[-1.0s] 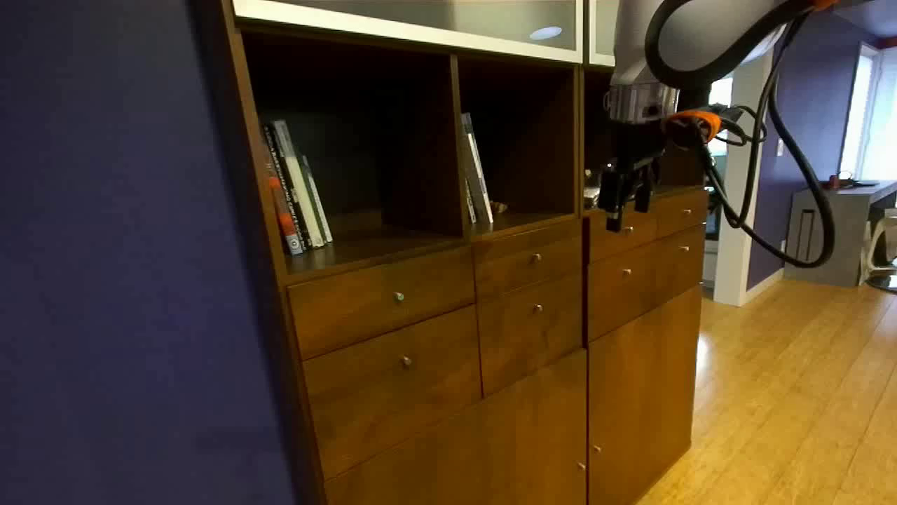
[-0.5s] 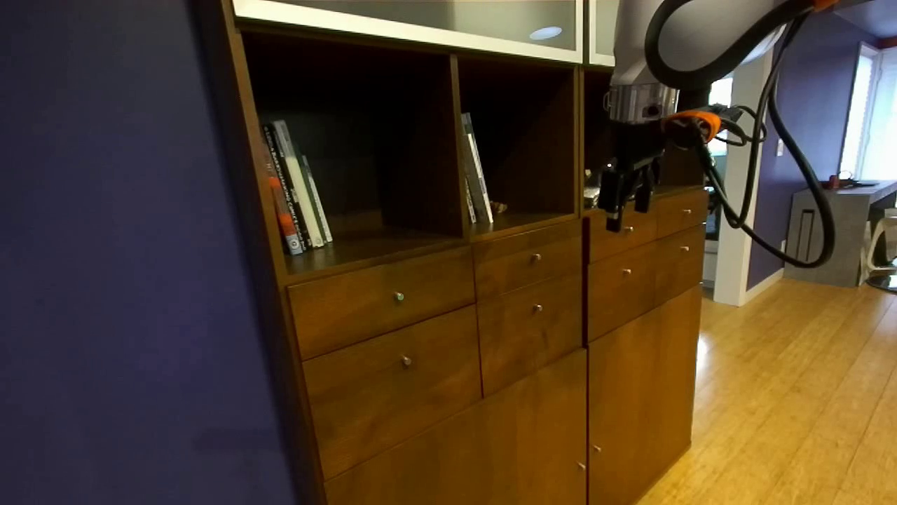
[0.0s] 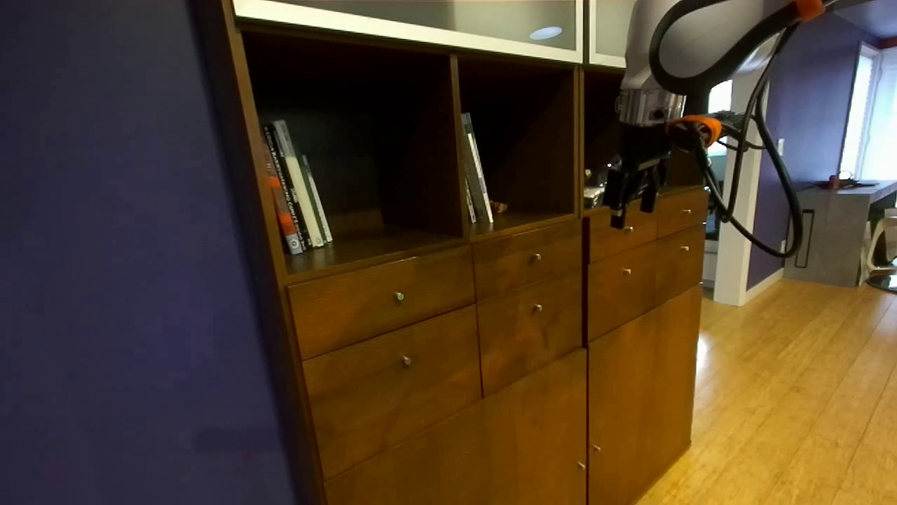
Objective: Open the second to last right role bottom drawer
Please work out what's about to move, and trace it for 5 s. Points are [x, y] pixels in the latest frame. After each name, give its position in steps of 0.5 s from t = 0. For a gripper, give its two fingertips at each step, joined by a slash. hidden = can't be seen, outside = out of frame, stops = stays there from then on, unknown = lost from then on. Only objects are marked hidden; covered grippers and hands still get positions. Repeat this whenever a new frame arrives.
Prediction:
gripper: [646, 211]/[618, 226] [665, 227]/[644, 239] [689, 237]/[673, 252] [688, 239]/[672, 255] [679, 247]/[662, 260] [664, 254]/[648, 266] [660, 262]/[645, 271] [647, 264]/[632, 273] [640, 271]/[627, 277] [633, 276]/[629, 278] [631, 277]/[629, 278]

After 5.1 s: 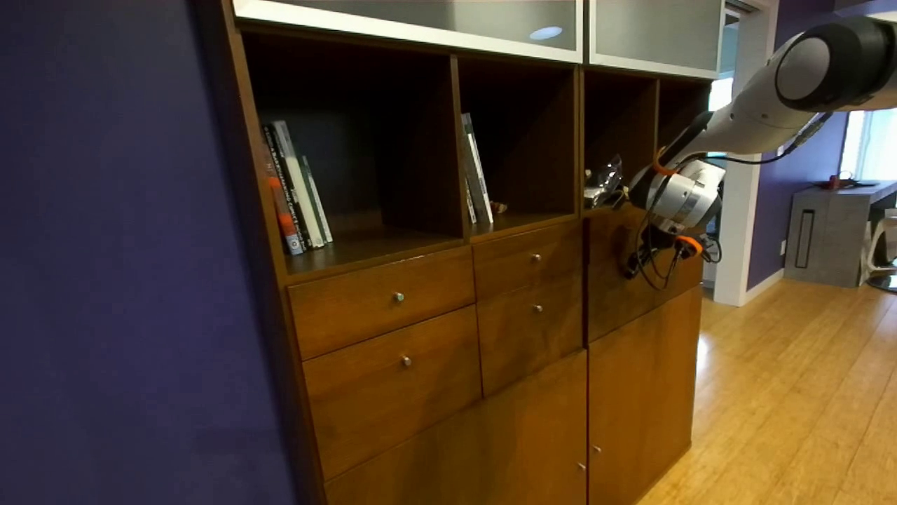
wooden drawer with metal knob: [622, 288] [631, 292] [649, 299] [662, 302] stops
gripper: [631, 277]/[629, 278] [653, 279]/[651, 281] [699, 288]/[696, 289] [726, 293]/[723, 294] [731, 293]/[728, 296] [778, 282]/[767, 290] [728, 246]/[715, 254] [707, 253]/[696, 262] [707, 259]/[697, 268] [728, 259]/[719, 271] [736, 260]/[724, 269]

